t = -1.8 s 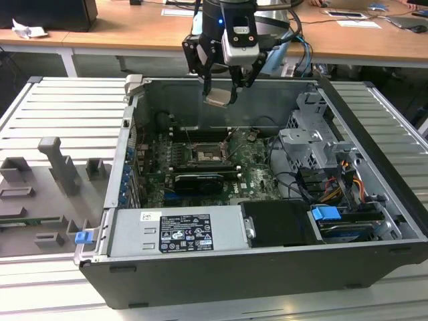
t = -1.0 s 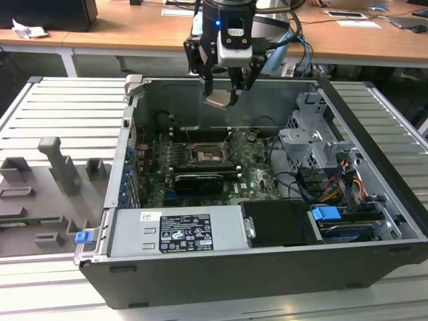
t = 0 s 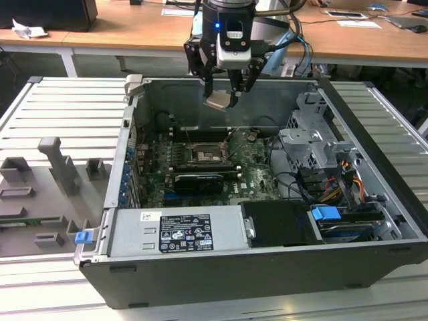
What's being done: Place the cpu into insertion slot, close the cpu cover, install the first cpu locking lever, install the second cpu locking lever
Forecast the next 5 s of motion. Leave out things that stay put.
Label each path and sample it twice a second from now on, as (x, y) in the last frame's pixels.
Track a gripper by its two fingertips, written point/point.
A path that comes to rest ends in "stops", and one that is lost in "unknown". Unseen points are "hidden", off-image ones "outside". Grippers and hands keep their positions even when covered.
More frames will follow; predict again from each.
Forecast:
silver square cpu: (219, 100) (219, 101) (219, 103) (219, 104) (219, 105) (219, 106) (219, 108) (218, 110) (218, 112) stops
gripper: (232, 107)/(210, 99) (232, 108)/(211, 100) (232, 109)/(212, 100) (232, 111)/(213, 101) (232, 113)/(213, 103) (232, 115)/(213, 104) (231, 116)/(213, 106) (231, 118)/(213, 108) (230, 121)/(214, 110) (230, 123)/(214, 111) (229, 126)/(214, 113)

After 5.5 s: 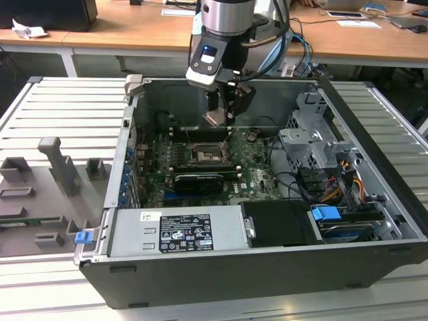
silver square cpu: (217, 117) (216, 119) (216, 121) (216, 123) (216, 125) (216, 127) (216, 130) (216, 132) (215, 137) (214, 142) (212, 145)
gripper: (228, 127)/(214, 114) (228, 128)/(215, 115) (228, 130)/(216, 117) (227, 134)/(217, 120) (226, 135)/(217, 121) (225, 138)/(218, 123) (224, 141)/(219, 126) (223, 144)/(219, 130) (222, 149)/(218, 134) (220, 155)/(218, 140) (216, 159)/(214, 144)

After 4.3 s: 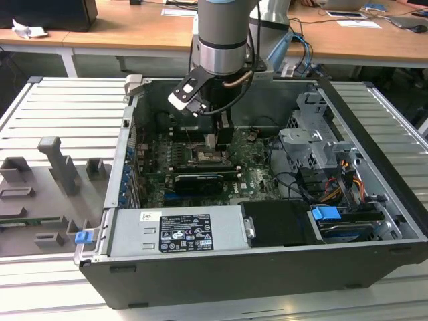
silver square cpu: (215, 140) (213, 144) (212, 147) (210, 150) stops
gripper: (221, 152)/(218, 138) (218, 157)/(216, 142) (214, 162)/(212, 147) (214, 164)/(212, 149) stops

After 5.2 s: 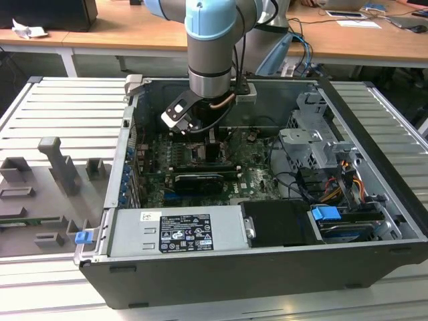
gripper: (211, 165)/(209, 149) (212, 166)/(209, 150) (211, 165)/(210, 151) (212, 166)/(209, 150) (211, 164)/(209, 148) (211, 164)/(209, 147) (211, 164)/(209, 147) (211, 165)/(209, 148) (212, 162)/(210, 146) (211, 159)/(210, 150) (211, 153)/(211, 153)

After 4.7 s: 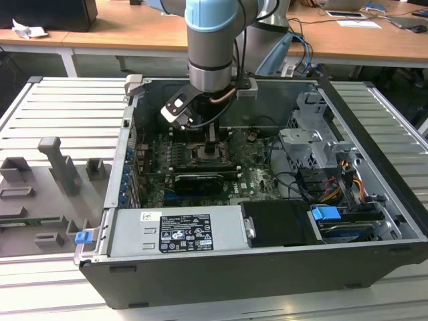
gripper: (211, 155)/(211, 153) (211, 153)/(211, 153) (211, 152)/(211, 152) (211, 151)/(211, 151) (211, 150)/(211, 150) (211, 148)/(211, 148) (212, 141)/(211, 141) (212, 134)/(212, 134) (217, 133)/(217, 133) (227, 133)/(227, 133) (235, 133)/(235, 133)

